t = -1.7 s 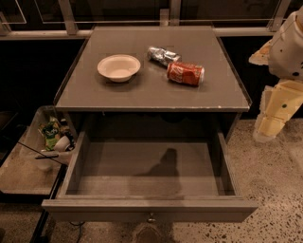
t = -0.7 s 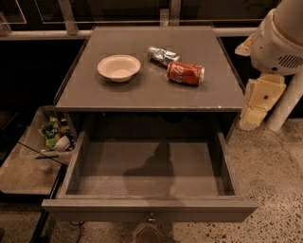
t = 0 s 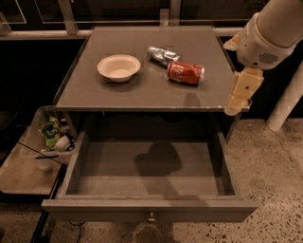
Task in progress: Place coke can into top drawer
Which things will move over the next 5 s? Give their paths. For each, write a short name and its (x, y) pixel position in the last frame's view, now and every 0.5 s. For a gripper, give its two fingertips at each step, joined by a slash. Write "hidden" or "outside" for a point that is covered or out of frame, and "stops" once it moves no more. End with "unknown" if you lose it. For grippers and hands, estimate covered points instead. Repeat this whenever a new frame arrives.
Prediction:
robot gripper with cream fingers: (231, 112)/(224, 47) (222, 108)/(221, 51) (213, 103)/(218, 51) (208, 99)/(217, 50) (209, 95)/(218, 44) (195, 85)/(206, 38) (183, 82)/(196, 38) (174, 83)/(190, 44) (174, 87)/(189, 51) (174, 90)/(187, 55) (174, 88)/(184, 61)

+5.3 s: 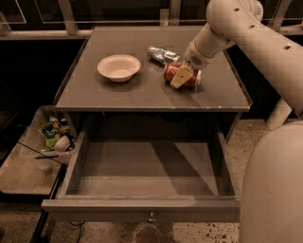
red coke can: (182, 75) (184, 74) (188, 72) (197, 71) (210, 73) (222, 94) (224, 127) (220, 129) (203, 134) (187, 139) (175, 144)
robot gripper with cream fingers: (174, 85)/(182, 66) (177, 85)/(184, 65) (181, 83)/(188, 63) (189, 82)/(196, 61) (201, 86)/(207, 62) (211, 107)/(217, 80) (214, 141)/(218, 113) (209, 142)/(214, 115) (193, 147)/(198, 121) (177, 149)/(185, 126) (165, 154)/(174, 131)

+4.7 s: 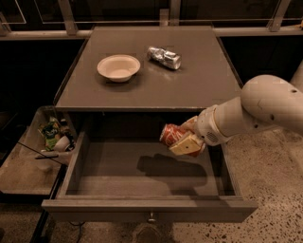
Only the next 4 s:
red coke can: (182, 140) (171, 145) (166, 148) (166, 150) (165, 153) (166, 157) stops
robot gripper with cream fingers: (172, 150)/(181, 128) (161, 155)/(171, 133) (157, 158)/(166, 137) (156, 159)/(166, 138) (156, 163)/(165, 142) (157, 166)/(166, 146) (157, 168)/(167, 148) stops

